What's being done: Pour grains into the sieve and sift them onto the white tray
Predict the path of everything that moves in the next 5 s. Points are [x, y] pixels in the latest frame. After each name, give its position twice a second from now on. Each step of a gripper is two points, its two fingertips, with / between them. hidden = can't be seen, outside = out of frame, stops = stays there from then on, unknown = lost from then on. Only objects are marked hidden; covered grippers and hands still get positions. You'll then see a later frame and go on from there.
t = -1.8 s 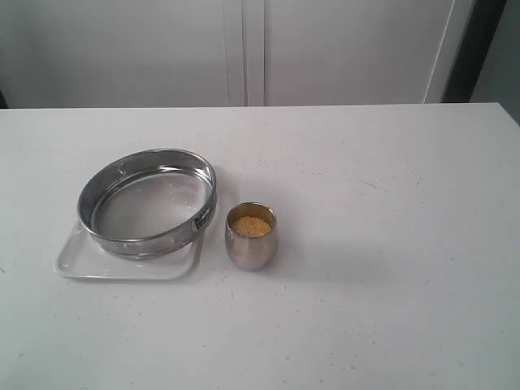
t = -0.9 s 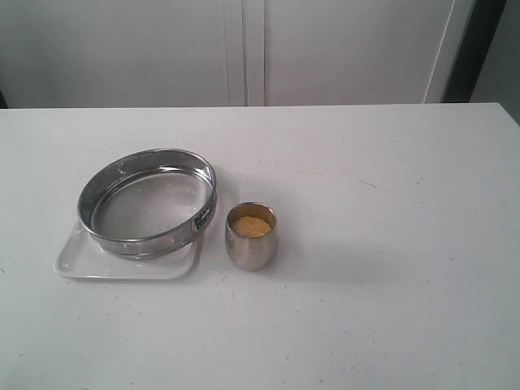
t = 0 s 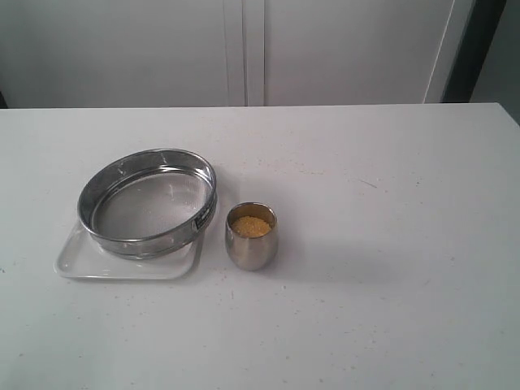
robot's right gripper: outside outside outside outside outside [492, 120]/[492, 119] [421, 172]/[421, 172] [369, 242]/[370, 242] [336, 253]/[337, 253] [330, 259]/[330, 259] [329, 258]/[331, 257]

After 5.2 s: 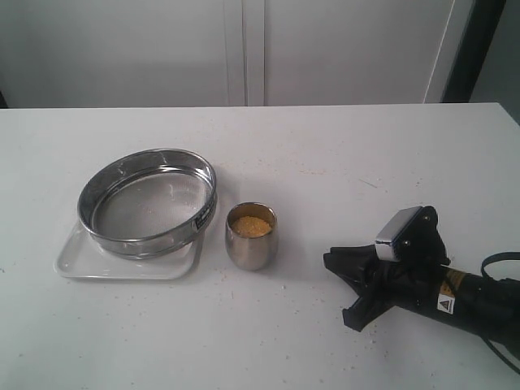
robot's right gripper: [327, 260]/[333, 255] [311, 277]/[348, 239] [311, 280]/[348, 237] [291, 284]/[327, 234] [279, 276]/[315, 227] [278, 276]/[316, 227] [277, 270]/[315, 221] [247, 265]/[285, 218] [220, 257]/[259, 216] [211, 244]/[252, 206] [212, 241]/[255, 204]

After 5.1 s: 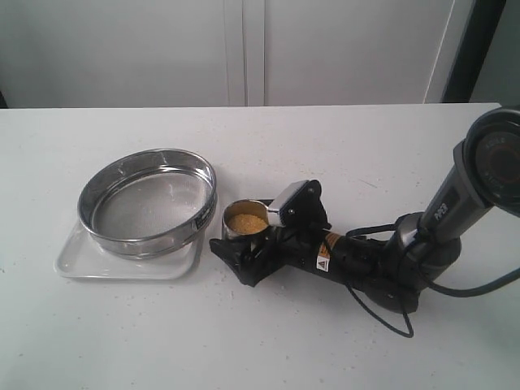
small steel cup: [247, 232] [247, 232] [249, 227] [250, 227] [242, 198] [228, 150] [214, 102] [191, 94] [172, 91] [168, 107] [164, 121]
yellow grains: [247, 227] [247, 227] [249, 222] [250, 221] [242, 192] [228, 143] [214, 95] [190, 87] [170, 84] [164, 101] [158, 119]
robot's right gripper: [214, 244]/[256, 207] [215, 245]/[257, 208] [219, 241]/[251, 214] [219, 241]/[251, 214] [218, 211]/[252, 185] [218, 161]/[257, 137] [184, 116]/[230, 94] [157, 101]/[206, 74] [145, 116]/[193, 87] [147, 121]/[190, 86] [155, 147]/[185, 103]

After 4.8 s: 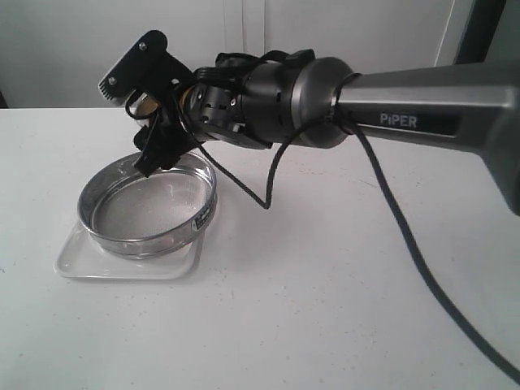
small steel cup: [164, 118] [165, 127] [166, 128] [169, 126] [172, 143] [171, 146] [168, 146] [165, 146] [166, 143] [175, 141] [190, 138]
yellow grains: [158, 115] [158, 126] [160, 129] hidden hidden hidden hidden [148, 171] [146, 188] [150, 203] [156, 206]
robot's right gripper: [153, 139]/[189, 99] [156, 146]/[181, 99] [165, 143]/[185, 94] [172, 134]/[190, 84] [174, 162]/[187, 113] [176, 165]/[185, 116] [170, 161]/[173, 112] [168, 158]/[165, 109] [178, 150]/[171, 101] [189, 148]/[181, 99] [207, 144]/[200, 96]

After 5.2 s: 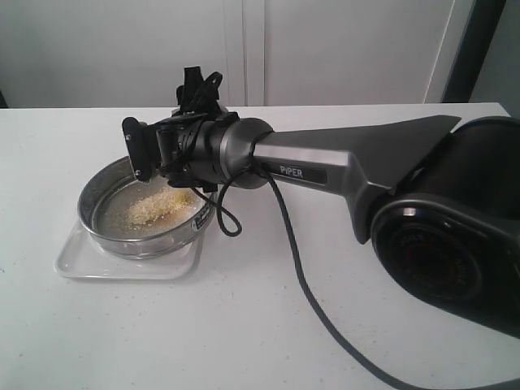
small steel cup: [197, 137] [184, 145] [176, 151] [170, 151] [164, 150] [155, 135] [162, 141] [161, 138] [154, 141] [159, 138] [162, 138]
yellow grains: [158, 206] [157, 209] [155, 212] [153, 213] stops
robot's right gripper: [211, 145]/[205, 97] [199, 156]/[192, 108] [194, 165]/[182, 117] [194, 173]/[176, 126] [190, 161]/[164, 117] [175, 140]/[138, 103] [181, 145]/[143, 113] [181, 141]/[142, 110] [174, 144]/[133, 113] [180, 140]/[140, 108] [174, 145]/[145, 104]

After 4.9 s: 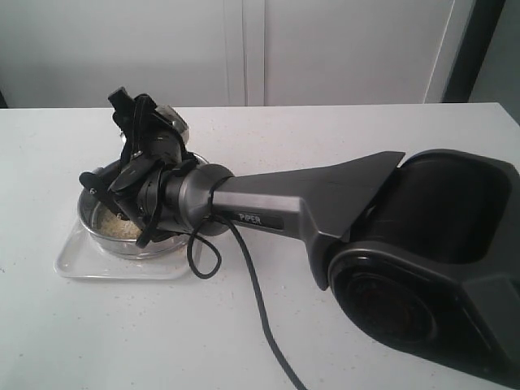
small steel cup: [158, 138] [174, 138] [155, 149] [144, 154] [138, 154] [136, 136] [186, 128] [234, 131] [281, 136] [314, 136] [331, 157]
robot's right gripper: [175, 145]/[145, 104] [183, 154]/[182, 103] [148, 173]/[178, 129] [125, 165]/[169, 138] [116, 171]/[161, 147] [112, 153]/[158, 129] [160, 145]/[206, 123] [231, 145]/[280, 125] [247, 137]/[295, 127] [281, 137]/[327, 130] [300, 156]/[342, 149]

